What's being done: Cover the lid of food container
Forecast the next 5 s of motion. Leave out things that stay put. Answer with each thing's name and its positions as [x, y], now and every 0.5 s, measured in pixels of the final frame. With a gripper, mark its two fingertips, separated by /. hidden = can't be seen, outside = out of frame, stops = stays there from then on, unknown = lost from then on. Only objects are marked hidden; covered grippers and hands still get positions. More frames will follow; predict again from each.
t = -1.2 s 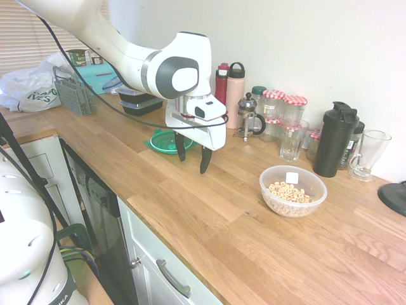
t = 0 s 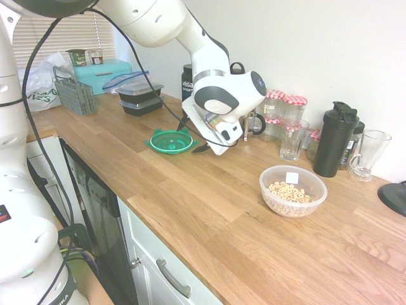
green lid with white handle: [171, 142] [171, 142] [170, 141] [168, 140] [166, 139] [165, 135] [187, 130] [249, 125] [307, 135] [329, 154] [331, 158]
gripper: [194, 150]/[180, 131] [188, 149]/[176, 130] [182, 151]/[170, 133] [179, 151]/[170, 135] [176, 150]/[171, 141] [176, 143]/[175, 141] [201, 128]/[201, 128] [261, 113]/[261, 113] [323, 115]/[323, 116] [338, 116]/[338, 116] [337, 127]/[337, 127]

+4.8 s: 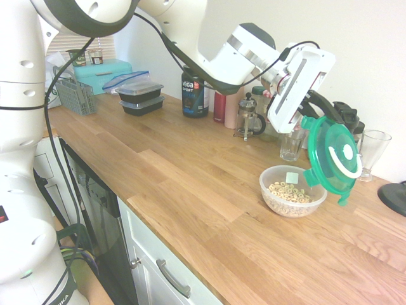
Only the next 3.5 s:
green lid with white handle: [334, 156] [326, 159] [318, 163] [314, 164] [309, 166] [304, 167] [294, 172] [283, 176]
clear plastic bowl of cereal: [292, 191] [292, 191] [292, 191] [292, 189] [291, 188] [290, 187] [285, 186] [281, 186]
gripper: [335, 122]/[335, 122] [331, 131]/[331, 131] [319, 134]/[319, 134] [317, 138]/[317, 138] [312, 139]/[312, 139] [296, 139]/[296, 139] [271, 147]/[264, 154] [240, 132]/[226, 138]

